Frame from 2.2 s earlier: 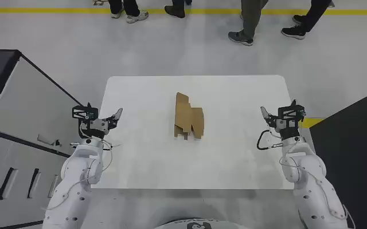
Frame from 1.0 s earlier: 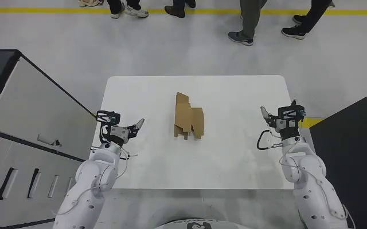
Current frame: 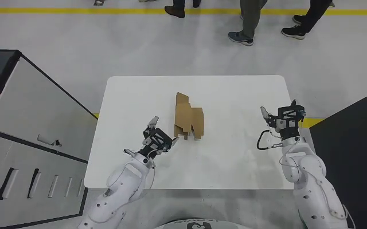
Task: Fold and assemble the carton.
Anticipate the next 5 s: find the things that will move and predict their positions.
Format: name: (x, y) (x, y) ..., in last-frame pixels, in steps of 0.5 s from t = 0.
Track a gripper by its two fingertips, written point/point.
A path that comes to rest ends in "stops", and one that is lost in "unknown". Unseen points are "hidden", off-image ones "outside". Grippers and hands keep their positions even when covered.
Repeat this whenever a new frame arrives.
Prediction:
brown cardboard carton: (188, 117) (188, 117) (188, 117) (188, 117) (188, 117) (188, 117) (188, 117) (188, 116) (189, 115) (195, 116) (200, 116)
left gripper: (157, 117)/(179, 137) (171, 119)/(182, 138) (181, 122)/(186, 138) (182, 121)/(187, 136) (182, 119)/(185, 134) (186, 119)/(187, 133) (188, 120)/(189, 133) (188, 123)/(188, 131) (187, 124)/(187, 127) (193, 118)/(193, 121) (198, 115)/(198, 119)

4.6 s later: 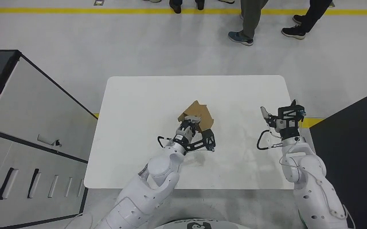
brown cardboard carton: (196, 117) (201, 116) (203, 117) (205, 119) (209, 122) (213, 126) (215, 129) (216, 131) (217, 133) (218, 135) (220, 137)
left gripper: (194, 117)/(194, 120) (199, 115)/(199, 119) (200, 116)/(200, 119) (202, 117)/(201, 120) (205, 117)/(204, 120) (209, 118)/(207, 120) (210, 119)/(209, 121) (211, 120)/(210, 122) (212, 122)/(211, 124) (212, 125)/(211, 126) (213, 126)/(212, 128)
right gripper: (261, 106)/(295, 100) (259, 105)/(292, 97) (257, 114)/(281, 101) (254, 124)/(270, 105) (252, 130)/(258, 110) (248, 134)/(246, 116) (242, 136)/(237, 123) (239, 136)/(234, 129) (239, 137)/(236, 132) (236, 138)/(237, 134) (232, 140)/(233, 139)

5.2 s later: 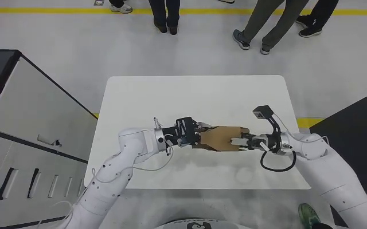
brown cardboard carton: (221, 139) (222, 140) (227, 139) (228, 138) (229, 134) (233, 129) (240, 126) (251, 122) (254, 120) (252, 119) (250, 118)
left gripper: (214, 127)/(213, 128) (214, 127)/(213, 129) (212, 124)/(212, 131) (204, 111)/(209, 133) (191, 97)/(204, 131) (185, 90)/(202, 126) (180, 88)/(199, 123) (172, 88)/(193, 124) (169, 89)/(188, 126) (170, 90)/(186, 129) (170, 91)/(184, 131)
right gripper: (231, 141)/(231, 141) (231, 141)/(230, 141) (229, 141)/(228, 140) (230, 140)/(229, 139) (233, 136)/(233, 135) (242, 130)/(242, 129) (253, 127)/(253, 125) (268, 121)/(270, 119) (274, 118)/(276, 116) (272, 116)/(275, 115) (271, 115)/(274, 113)

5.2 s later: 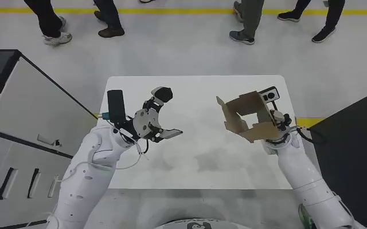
brown cardboard carton: (249, 117) (246, 120) (242, 122) (238, 124) (234, 125) (229, 126) (229, 129) (230, 131) (231, 131) (230, 128) (228, 126)
left gripper: (170, 92)/(183, 132) (171, 92)/(182, 133) (172, 93)/(182, 135) (179, 99)/(186, 132) (190, 110)/(194, 127) (201, 121)/(201, 123) (205, 125)/(206, 126) (208, 127)/(209, 129) (208, 126)/(209, 128) stops
right gripper: (270, 114)/(273, 113) (266, 117)/(269, 115) (262, 120)/(265, 118) (258, 122)/(260, 120) (253, 123)/(255, 122) (249, 125)/(251, 123) (243, 127)/(244, 125) (241, 128)/(241, 127) (240, 129)/(241, 128) (241, 126)/(241, 125) (238, 124)/(239, 123)

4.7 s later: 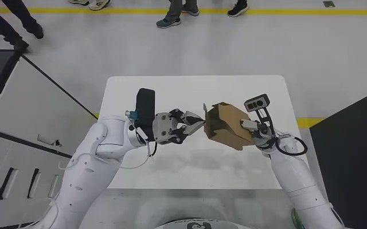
left gripper: (205, 120)/(205, 122) (210, 125)/(210, 127) (211, 126)/(212, 128) (212, 127)/(213, 129) (216, 132)/(216, 134) (215, 128)/(215, 130) (212, 119)/(214, 133) (213, 123)/(214, 132) (214, 120)/(216, 132) (214, 122)/(216, 132) (215, 123)/(216, 134)
right gripper: (240, 124)/(241, 123) (237, 124)/(237, 123) (236, 124)/(237, 123) (235, 125)/(236, 124) (235, 122)/(236, 121) stops

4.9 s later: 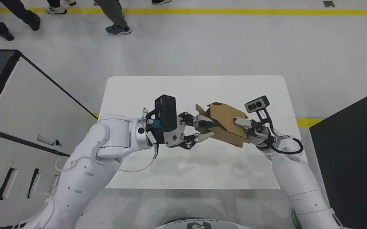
brown cardboard carton: (224, 124) (224, 125) (224, 125) (225, 126) (224, 126) (224, 126) (226, 127) (230, 127) (233, 127) stops
left gripper: (214, 123)/(216, 133) (217, 127)/(218, 136) (220, 133)/(220, 140) (221, 136)/(222, 144) (221, 137)/(222, 144) (221, 138)/(222, 146) (218, 132)/(220, 143) (212, 124)/(214, 132) (206, 119)/(206, 121) (206, 120)/(207, 121) (210, 125)/(210, 126)
right gripper: (233, 121)/(234, 120) (233, 120)/(233, 119) (232, 119)/(233, 117) (233, 118)/(233, 117) (231, 118)/(232, 117) (231, 118)/(231, 117) (234, 120)/(234, 119) (239, 123)/(240, 121) (244, 122)/(245, 121) stops

